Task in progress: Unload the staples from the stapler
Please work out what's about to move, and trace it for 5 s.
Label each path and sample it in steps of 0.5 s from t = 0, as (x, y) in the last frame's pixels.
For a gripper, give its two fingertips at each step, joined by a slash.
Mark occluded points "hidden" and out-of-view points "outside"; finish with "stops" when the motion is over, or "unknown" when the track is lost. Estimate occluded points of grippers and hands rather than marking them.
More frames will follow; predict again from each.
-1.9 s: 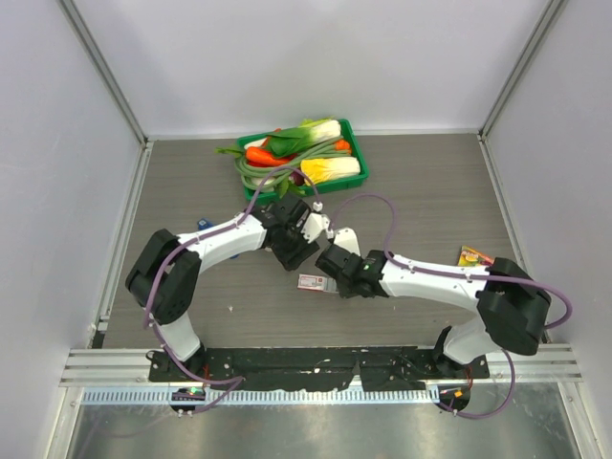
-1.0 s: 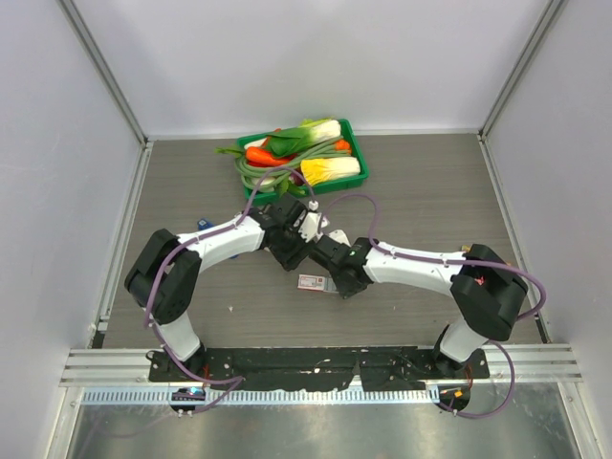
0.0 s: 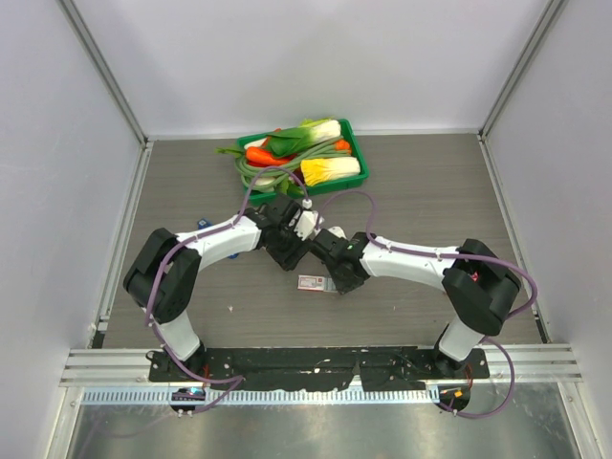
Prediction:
robot's right gripper: (347, 289)/(350, 288) (347, 288)/(351, 287) (344, 287)/(348, 285) (340, 286)/(349, 283) (352, 275)/(354, 274) (356, 290)/(356, 290) (347, 286)/(347, 286) (347, 283)/(347, 283) (352, 292)/(352, 292) (349, 292)/(349, 292) (346, 292)/(346, 292)

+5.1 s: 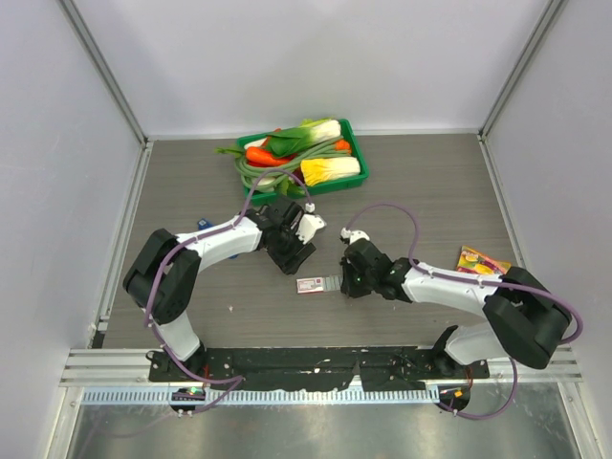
robot's left gripper: (285, 257)/(296, 272) (285, 257)/(296, 272) (285, 260)/(295, 275) (283, 266)/(292, 282) (284, 267)/(294, 282) (284, 267)/(294, 282) (285, 268)/(295, 283) (288, 271)/(296, 287) (289, 272)/(298, 289) stops
robot's right gripper: (343, 290)/(343, 290) (341, 287)/(341, 287) (355, 271)/(357, 271) (350, 283)/(360, 284) (349, 281)/(355, 282) (353, 277)/(359, 279) (349, 279)/(354, 280) (347, 278)/(351, 280) (347, 279)/(350, 280) (345, 280)/(348, 280) (335, 283)/(336, 283)

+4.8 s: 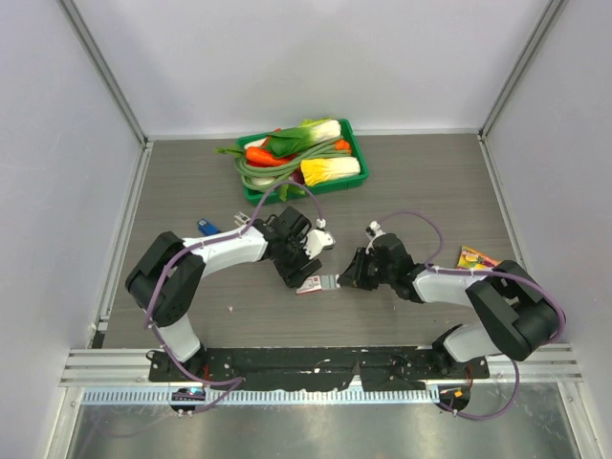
red and white staple box: (318, 284) (313, 284) (313, 284) (313, 284) (312, 283) (312, 281) (314, 280) (314, 280) (317, 280) (323, 280) (330, 282)
robot's left gripper: (292, 269)/(301, 286) (292, 269)/(301, 286) (286, 265)/(295, 286) (277, 265)/(285, 285) (281, 263)/(288, 282) (282, 259)/(290, 278) (289, 259)/(296, 278) (292, 259)/(300, 278) (292, 258)/(300, 278) (292, 262)/(301, 284) (306, 245)/(317, 266)
robot's right gripper: (338, 282)/(340, 282) (334, 282)/(336, 283) (334, 282)/(336, 283) (334, 282)/(336, 282) (334, 282)/(335, 282) (333, 281)/(335, 281) (332, 280)/(333, 280) (326, 279)/(327, 280) (324, 278)/(331, 280) (336, 278)/(349, 280) (344, 282)/(351, 283)

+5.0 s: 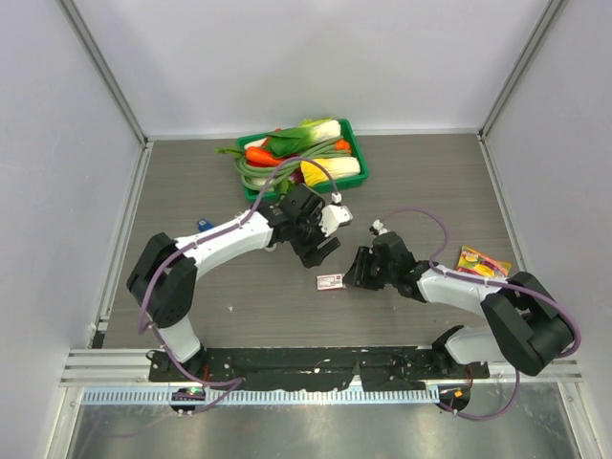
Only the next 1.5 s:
robot's left gripper: (310, 243)/(321, 264) (318, 264)/(328, 284) (323, 263)/(332, 283) (313, 246)/(327, 274)
robot's right gripper: (343, 281)/(351, 283) (338, 279)/(344, 281) (341, 280)/(352, 283) (353, 283)/(365, 285)

